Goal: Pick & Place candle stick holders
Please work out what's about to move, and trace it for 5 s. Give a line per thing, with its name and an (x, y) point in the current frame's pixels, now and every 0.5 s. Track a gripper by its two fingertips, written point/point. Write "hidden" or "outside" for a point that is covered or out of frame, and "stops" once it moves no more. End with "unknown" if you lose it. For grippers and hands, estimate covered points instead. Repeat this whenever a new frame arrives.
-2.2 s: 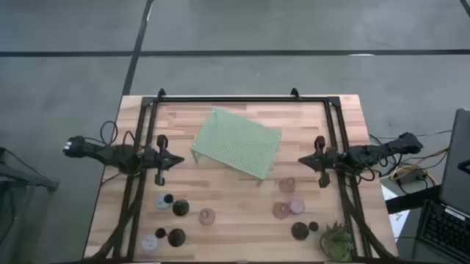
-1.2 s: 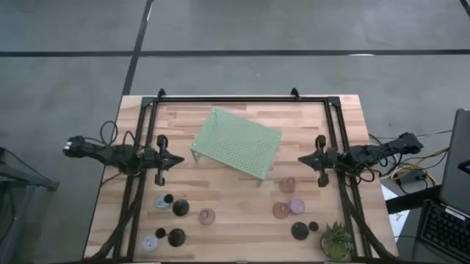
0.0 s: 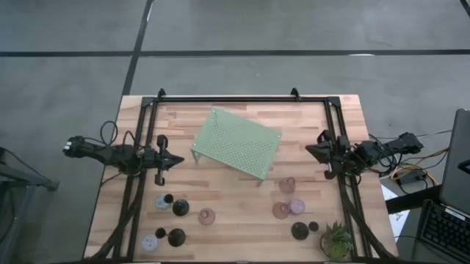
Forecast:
pink glass candlestick holder: (287, 185) (287, 185) (287, 185) (287, 185) (287, 185) (287, 185) (287, 185) (287, 185) (286, 176) (283, 161) (281, 146)
robot's right gripper: (305, 147)/(305, 147) (296, 162)/(296, 162) (294, 168)/(296, 163) (289, 178)/(293, 169) (292, 180)/(295, 171) (290, 181)/(293, 172) (288, 181)/(290, 173) (289, 178)/(290, 176) (290, 173)/(290, 173) (292, 158)/(292, 157) (286, 142)/(286, 141)

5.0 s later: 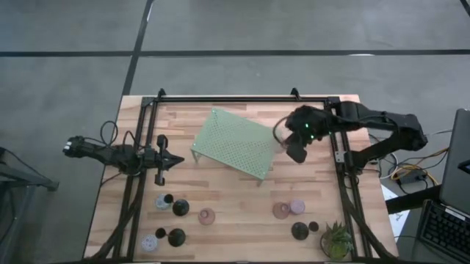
pink glass candlestick holder: (281, 146) (272, 139) (270, 137) (270, 138) (271, 138) (271, 138) (270, 137) (267, 135) stops
robot's right gripper: (286, 142)/(286, 141) (277, 135)/(277, 134) (276, 132)/(276, 132) (276, 133)/(276, 133) (276, 133)/(277, 132) (277, 133)/(277, 132) (273, 131)/(273, 130) (270, 127)/(271, 127) (268, 127)/(269, 126) (266, 127)/(269, 124) (266, 127)/(271, 123)

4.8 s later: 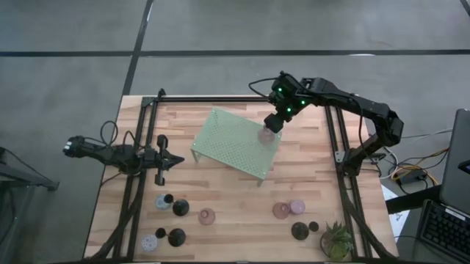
robot's right gripper: (266, 128)/(270, 124) (269, 125)/(274, 121) (278, 132)/(281, 126) (281, 170)/(281, 161) (282, 197)/(282, 188) (285, 202)/(286, 192) (286, 205)/(286, 195) (283, 208)/(283, 199) (283, 207)/(284, 200) (284, 206)/(284, 203) (281, 206)/(281, 204)

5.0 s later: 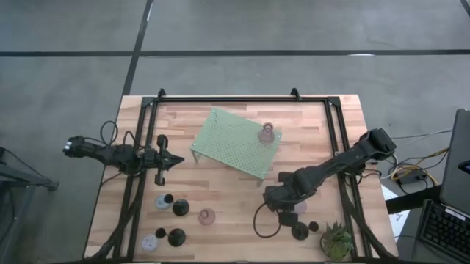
pink glass candlestick holder: (278, 208) (265, 193) (250, 162) (242, 128) (239, 122) (240, 122) (242, 125) stops
robot's right gripper: (281, 206)/(281, 204) (274, 194)/(274, 192) (260, 157)/(260, 156) (252, 124)/(252, 123) (246, 118)/(247, 117) (244, 118)/(245, 116) (249, 117)/(250, 116) (248, 121)/(249, 120) (248, 121)/(249, 119) stops

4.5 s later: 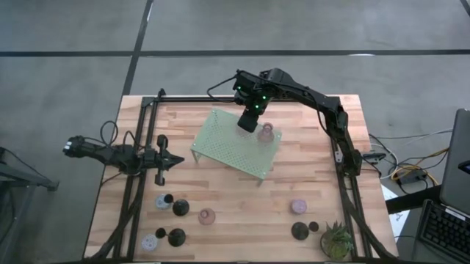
robot's right gripper: (247, 120)/(248, 119) (244, 121)/(247, 116) (246, 120)/(249, 114) (254, 116)/(256, 111) (264, 127)/(264, 124) (268, 140)/(268, 140) (276, 152)/(276, 152) (288, 162)/(288, 162) (290, 166)/(290, 166) (291, 173)/(291, 173) (299, 169)/(299, 169)

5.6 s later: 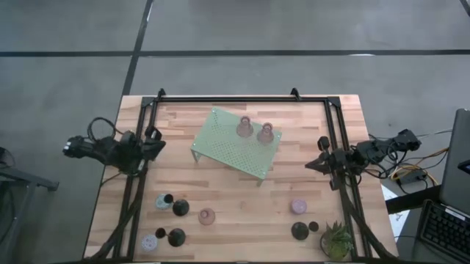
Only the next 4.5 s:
robot's left gripper: (168, 144)/(168, 145) (185, 149)/(184, 153) (201, 152)/(202, 163) (213, 176)/(213, 187) (212, 196)/(210, 207) (207, 206)/(206, 218) (207, 205)/(205, 216) (207, 208)/(206, 214) (207, 208)/(207, 210) (209, 204)/(209, 206)

